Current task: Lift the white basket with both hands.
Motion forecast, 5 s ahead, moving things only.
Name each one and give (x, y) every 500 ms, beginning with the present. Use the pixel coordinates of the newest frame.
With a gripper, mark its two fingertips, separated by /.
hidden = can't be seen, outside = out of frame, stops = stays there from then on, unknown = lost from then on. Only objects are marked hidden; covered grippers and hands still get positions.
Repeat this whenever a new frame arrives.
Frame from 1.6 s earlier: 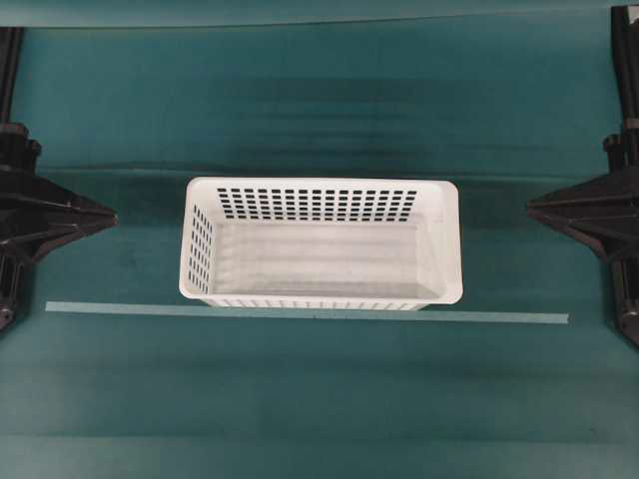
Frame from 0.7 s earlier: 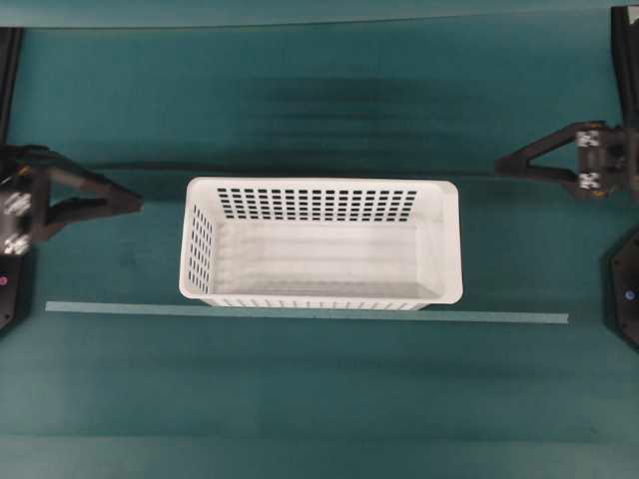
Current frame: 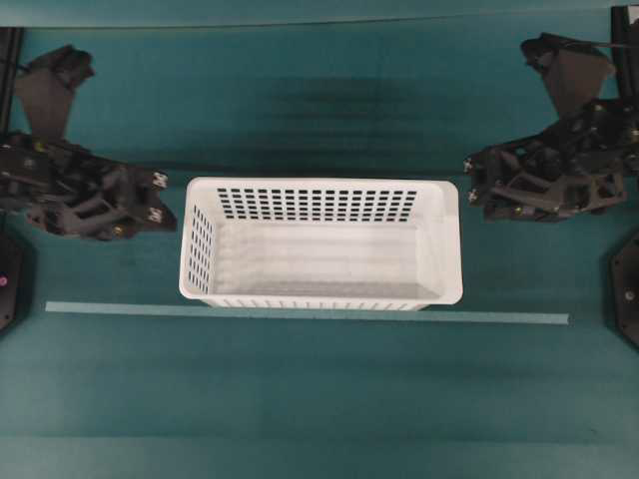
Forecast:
white perforated plastic basket: (321, 242) (321, 242) (321, 242) (321, 242) (321, 242) (321, 242) (321, 242) (321, 239) (322, 225) (321, 196) (322, 163)
robot's left gripper: (184, 222)/(184, 222) (181, 228)/(181, 228) (156, 231)/(203, 230) (166, 250)/(224, 247) (194, 260)/(252, 259) (196, 261)/(254, 260) (216, 263)/(233, 262) (221, 262)/(231, 262) (223, 249)/(232, 248) (205, 215)/(216, 215) (194, 185)/(206, 186)
robot's right gripper: (481, 213)/(482, 213) (476, 222)/(484, 223) (443, 218)/(501, 222) (411, 241)/(471, 250) (396, 248)/(455, 253) (396, 254)/(454, 258) (416, 254)/(430, 255) (416, 253)/(429, 254) (419, 238)/(433, 240) (424, 216)/(438, 218) (432, 188)/(448, 190)

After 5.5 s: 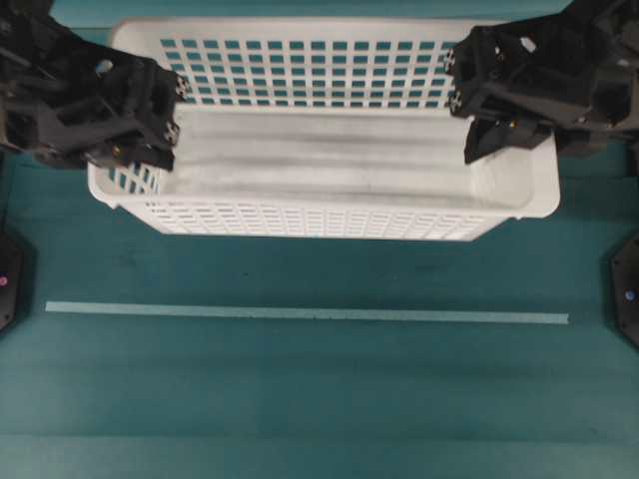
white perforated plastic basket: (323, 128) (339, 101) (338, 90) (342, 94) (331, 122) (317, 170) (317, 197) (318, 218) (320, 238) (321, 247) (321, 247)
robot's left gripper: (182, 148)/(195, 147) (180, 125)/(194, 125) (178, 112)/(192, 112) (185, 112)/(199, 112) (187, 146)/(201, 148) (183, 193)/(195, 195) (204, 215)/(214, 217) (212, 230)/(222, 232) (220, 248)/(228, 250) (222, 257)/(230, 259) (224, 261)/(230, 263)
robot's right gripper: (454, 157)/(472, 159) (480, 130)/(498, 133) (481, 122)/(500, 125) (481, 122)/(500, 125) (462, 162)/(480, 163) (429, 204)/(445, 204) (419, 228)/(433, 227) (414, 243)/(428, 243) (413, 262)/(426, 261) (412, 271)/(425, 270) (412, 272)/(425, 271)

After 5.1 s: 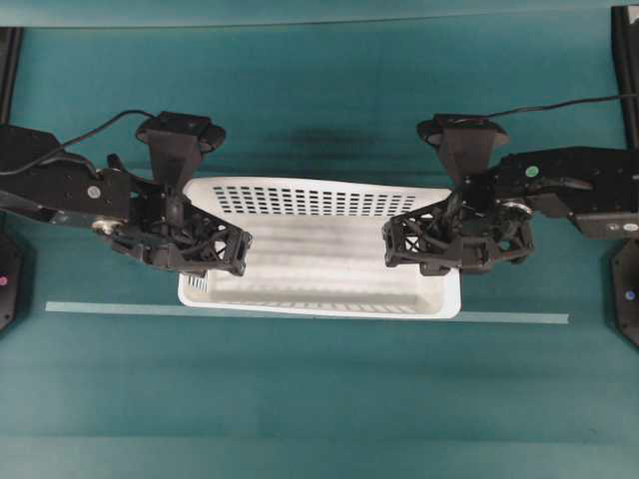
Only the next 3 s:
white perforated plastic basket: (321, 247) (321, 247) (322, 245) (325, 242) (329, 239) stops
robot's left gripper: (223, 262)/(230, 263) (223, 262)/(230, 263) (230, 262)/(236, 263) (230, 262)/(239, 264) (204, 258)/(260, 274) (192, 243)/(246, 257) (164, 206)/(208, 231)
robot's right gripper: (412, 272)/(425, 271) (412, 272)/(425, 271) (391, 273)/(438, 268) (381, 258)/(436, 252) (394, 255)/(451, 251) (398, 230)/(454, 229) (434, 188)/(480, 185)

